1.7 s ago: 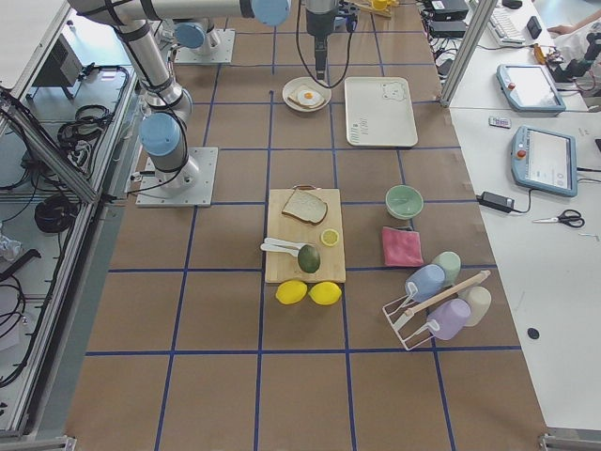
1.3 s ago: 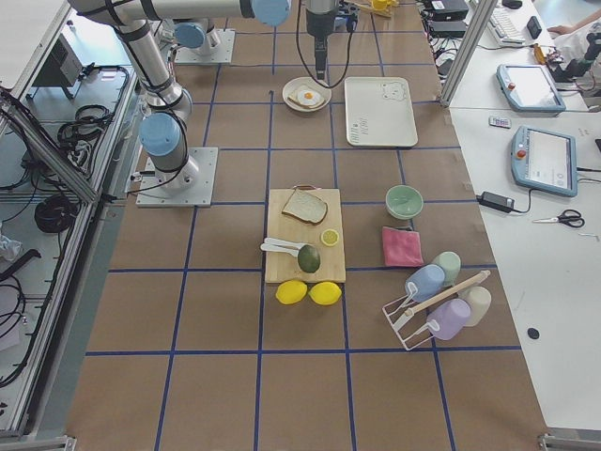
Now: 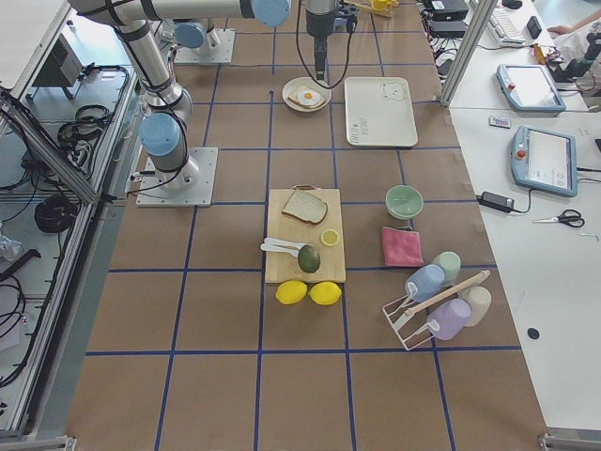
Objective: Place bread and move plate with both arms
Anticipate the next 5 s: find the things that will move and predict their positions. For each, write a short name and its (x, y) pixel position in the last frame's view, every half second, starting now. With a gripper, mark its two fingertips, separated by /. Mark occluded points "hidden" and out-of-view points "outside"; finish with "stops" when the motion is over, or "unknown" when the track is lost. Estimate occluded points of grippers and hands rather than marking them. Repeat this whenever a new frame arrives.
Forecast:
robot's right gripper: (322, 61)/(321, 80) (322, 61)/(321, 80) (322, 62)/(321, 80) (322, 62)/(321, 80) (322, 62)/(321, 80) (322, 63)/(321, 81) (324, 75)/(323, 92) (337, 104)/(334, 121) (325, 137)/(319, 154) (312, 165)/(305, 180) (313, 181)/(307, 195)

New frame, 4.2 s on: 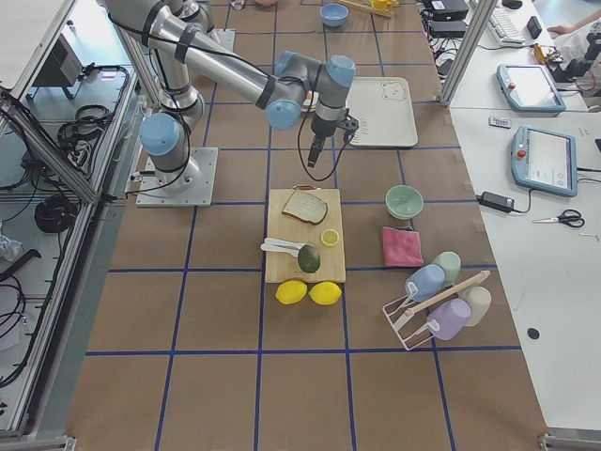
plain bread slice: (304, 207) (304, 207) (304, 207) (304, 207) (304, 207) (304, 207) (304, 206) (304, 205) (306, 200) (313, 177) (317, 138)
robot's right gripper: (317, 150)/(310, 167) (312, 174)/(305, 188) (315, 184)/(308, 198) (314, 188)/(309, 199) (313, 190)/(309, 200) (313, 192)/(308, 201) (311, 194)/(308, 200) (311, 196)/(310, 197) (310, 189)/(309, 190) (317, 166)/(317, 167) (321, 123)/(321, 124)

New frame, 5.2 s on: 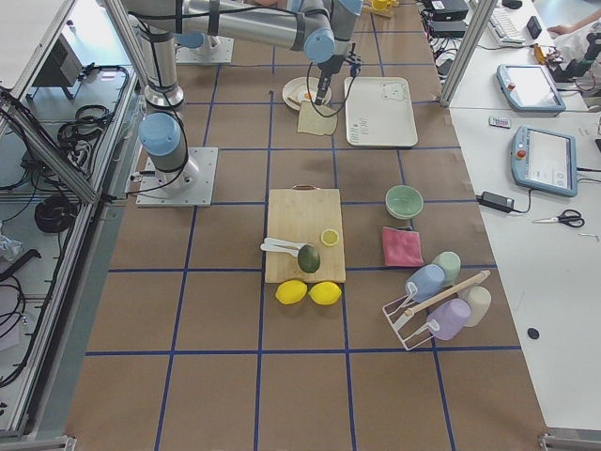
plain bread slice: (317, 118) (309, 106) (300, 94) stops
robot's left gripper: outside outside outside outside outside outside outside outside (307, 6)/(310, 17) (302, 43)/(305, 54) (298, 65)/(301, 75)
robot's right gripper: (317, 103)/(317, 103) (305, 81)/(305, 81) (300, 78)/(299, 78) (298, 78)/(298, 78) (303, 76)/(302, 77) (312, 66)/(307, 78) (325, 64)/(323, 81) (326, 65)/(327, 83) (322, 62)/(324, 80) (324, 58)/(326, 75) (325, 58)/(326, 75)

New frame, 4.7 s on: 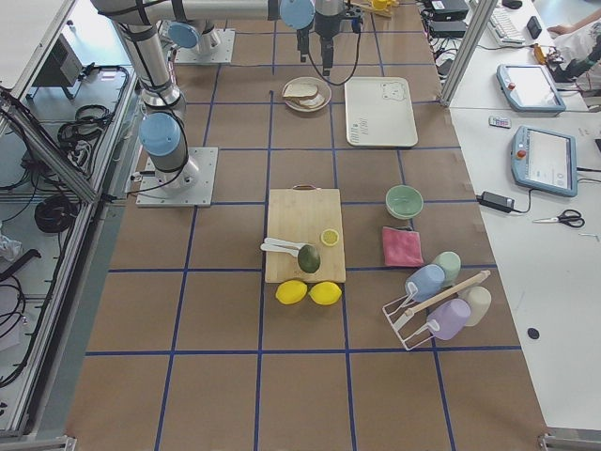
plain bread slice: (300, 91) (300, 91) (300, 91) (300, 91) (302, 89) (314, 82) (325, 76) (346, 73) (363, 80) (374, 91) (374, 94)
round cream plate: (307, 95) (307, 95) (307, 95) (307, 94) (309, 91) (321, 84) (332, 77) (353, 74) (369, 82) (381, 93) (380, 97)
bread slice with fried egg: (306, 97) (306, 97) (306, 97) (306, 96) (309, 94) (320, 88) (332, 81) (353, 78) (369, 85) (380, 96) (380, 99)
robot's left gripper: (300, 53)/(303, 63) (297, 68)/(301, 77) (298, 75)/(300, 81) (300, 78)/(301, 82) (302, 78)/(302, 78) (307, 71)/(308, 72) (321, 63)/(321, 63) (345, 60)/(345, 60) (366, 68)/(367, 68) (370, 79)/(370, 79) (367, 85)/(369, 86)

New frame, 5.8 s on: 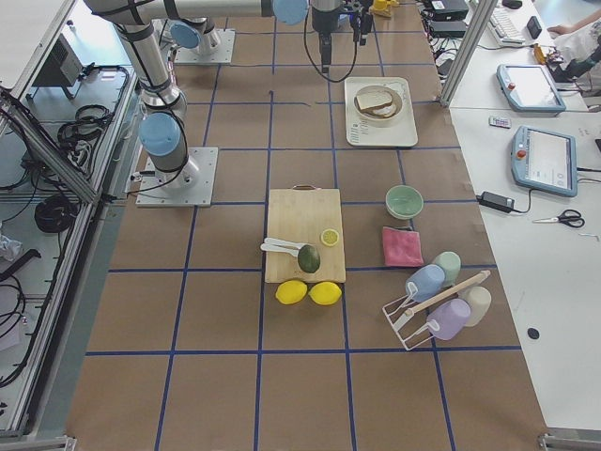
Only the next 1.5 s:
robot's left gripper: (357, 42)/(363, 45) (337, 1)/(341, 8) outside/(324, 3) outside
robot's right gripper: (324, 55)/(325, 73) (323, 55)/(325, 72) (313, 57)/(316, 75) (311, 63)/(314, 81)

